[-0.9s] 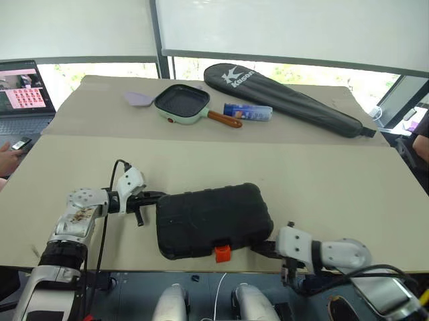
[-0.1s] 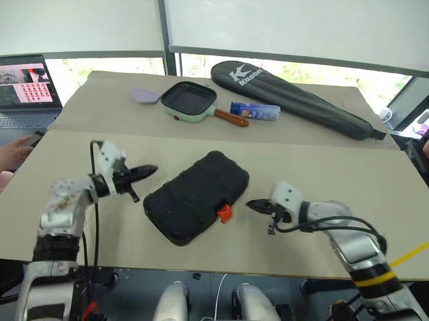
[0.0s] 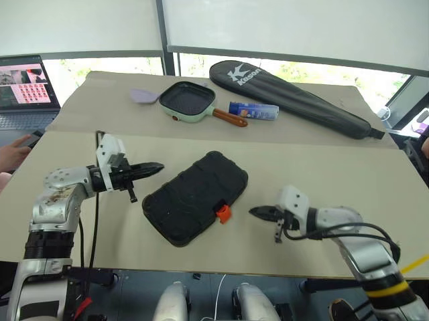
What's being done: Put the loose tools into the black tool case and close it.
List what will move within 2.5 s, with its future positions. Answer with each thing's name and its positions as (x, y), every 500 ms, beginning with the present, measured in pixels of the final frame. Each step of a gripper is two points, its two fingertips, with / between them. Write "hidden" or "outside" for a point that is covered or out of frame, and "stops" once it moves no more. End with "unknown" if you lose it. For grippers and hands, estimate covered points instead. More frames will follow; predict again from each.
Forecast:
left gripper: (164, 165)/(164, 167) (198, 181)/(198, 183) stops
right gripper: (249, 212)/(249, 210) (227, 223)/(228, 221) (218, 215)/(219, 213) (218, 218)/(219, 216) (219, 217)/(220, 215) (215, 216)/(216, 214)

